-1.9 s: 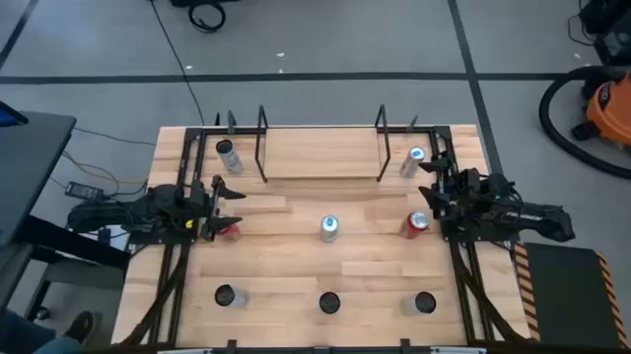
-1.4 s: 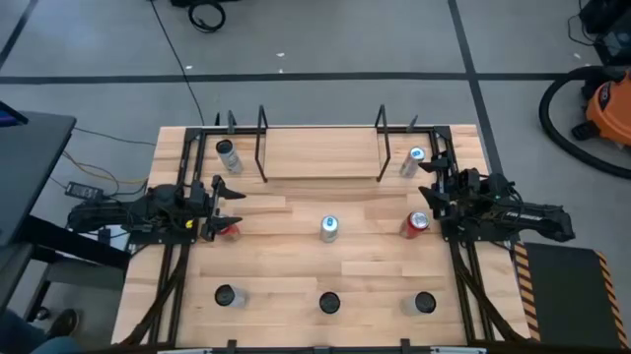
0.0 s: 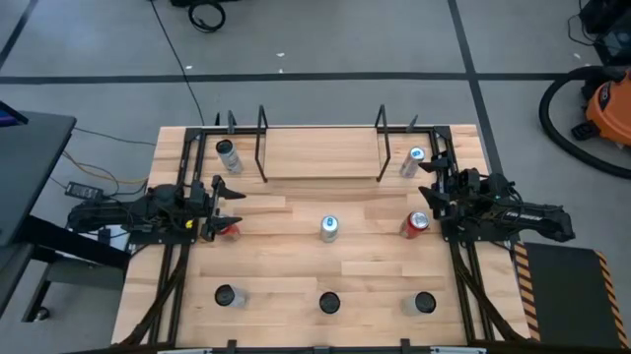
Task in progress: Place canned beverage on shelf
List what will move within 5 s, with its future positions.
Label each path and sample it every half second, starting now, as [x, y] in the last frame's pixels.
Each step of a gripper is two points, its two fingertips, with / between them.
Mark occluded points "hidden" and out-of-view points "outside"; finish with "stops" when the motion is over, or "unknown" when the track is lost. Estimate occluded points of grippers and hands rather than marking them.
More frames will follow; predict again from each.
robot's left gripper: [246, 197]/[242, 218] [246, 197]/[242, 218] [246, 197]/[242, 218] [246, 197]/[242, 218] [243, 194]/[240, 216] [242, 193]/[240, 216] [240, 186]/[239, 209] [238, 179]/[240, 201] [227, 161]/[233, 179] [217, 154]/[223, 173] [216, 154]/[223, 173]
robot's right gripper: [419, 185]/[419, 162] [419, 185]/[418, 162] [419, 185]/[419, 162] [419, 185]/[419, 162] [419, 185]/[419, 162] [421, 185]/[420, 162] [420, 177]/[422, 155] [417, 150]/[428, 135] [416, 141]/[434, 132] [418, 135]/[438, 128] [445, 110]/[469, 102]

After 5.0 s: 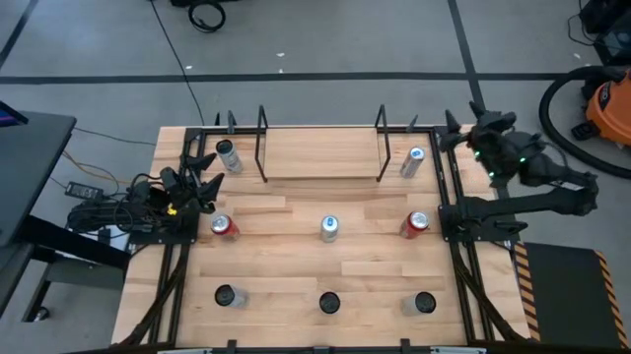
silver and blue slim can: [412, 162] [412, 162] [412, 162] [412, 162] [412, 162] [412, 162] [412, 162] [412, 162] [412, 162] [411, 162] [409, 150]
robot's right gripper: [445, 110]/[469, 102] [433, 143]/[450, 138] [419, 151]/[438, 148] [412, 150]/[431, 149] [410, 150]/[430, 148] [396, 149]/[414, 143] [390, 155]/[407, 147] [406, 152]/[426, 148] [408, 156]/[429, 153] [405, 158]/[423, 154] [405, 160]/[419, 156]

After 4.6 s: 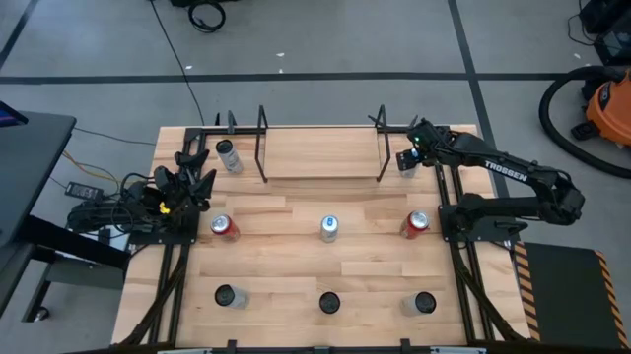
silver and blue slim can: [411, 162] [409, 147] [406, 131] [388, 101] [363, 119] [362, 138] [359, 143] [357, 147] [360, 151] stops
robot's right gripper: [406, 158]/[422, 154] [404, 161]/[417, 156] [405, 126]/[418, 120] [388, 97]/[400, 87] [363, 121]/[370, 110] [360, 139]/[364, 126] [355, 149]/[355, 136] [358, 148]/[354, 133] [364, 155]/[357, 141] stops

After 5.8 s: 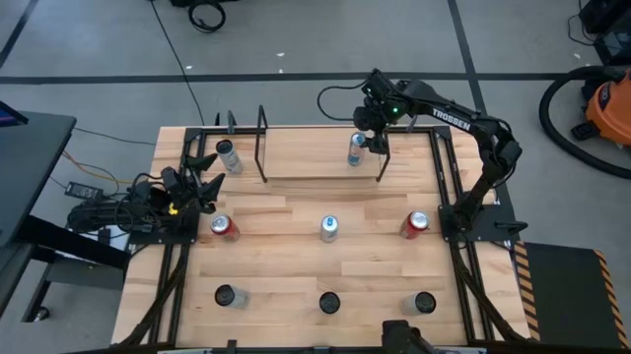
silver and blue slim can: [357, 149] [355, 149] [355, 149] [355, 149] [357, 148] [363, 140] [367, 132] [371, 125] [371, 128] [369, 132] [369, 135]
robot's right gripper: [360, 148]/[358, 130] [355, 149]/[362, 135] [350, 144]/[362, 132] [351, 147]/[362, 134] [356, 145]/[362, 133] [365, 139]/[365, 126] [369, 137]/[365, 123] [373, 133]/[369, 119] [373, 133]/[370, 119] [370, 136]/[368, 123] [368, 134]/[368, 119]

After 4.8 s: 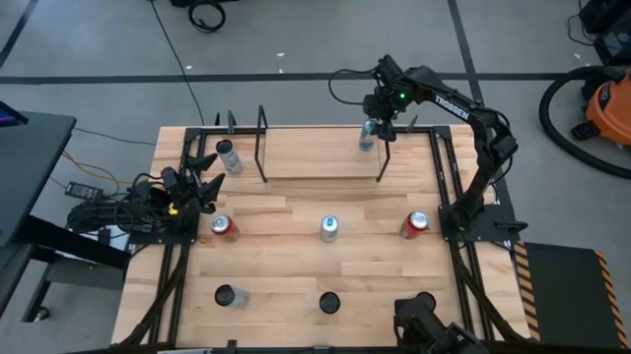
robot's right gripper: [369, 135]/[368, 121] [364, 134]/[364, 117] [367, 126]/[371, 106] [361, 127]/[372, 113] [365, 125]/[378, 113] [365, 128]/[378, 117] [364, 132]/[377, 120] [365, 132]/[375, 120] [365, 132]/[371, 121] [363, 134]/[366, 122] [361, 132]/[365, 120]

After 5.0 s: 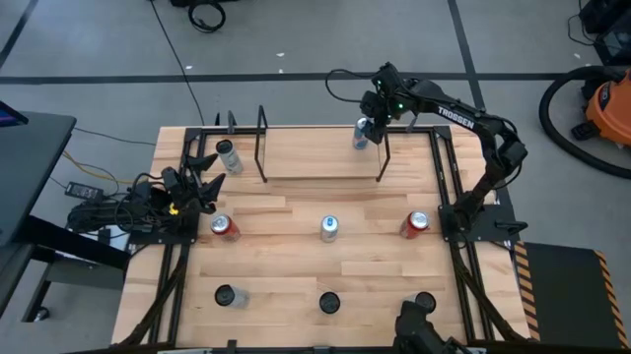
robot's right gripper: [361, 132]/[365, 120] [361, 133]/[365, 121] [360, 136]/[365, 121] [359, 129]/[365, 113] [368, 140]/[373, 121] [372, 169]/[373, 149] [362, 205]/[355, 182] [355, 218]/[344, 195] [350, 244]/[335, 224] [344, 268]/[324, 251] [348, 283]/[323, 272]

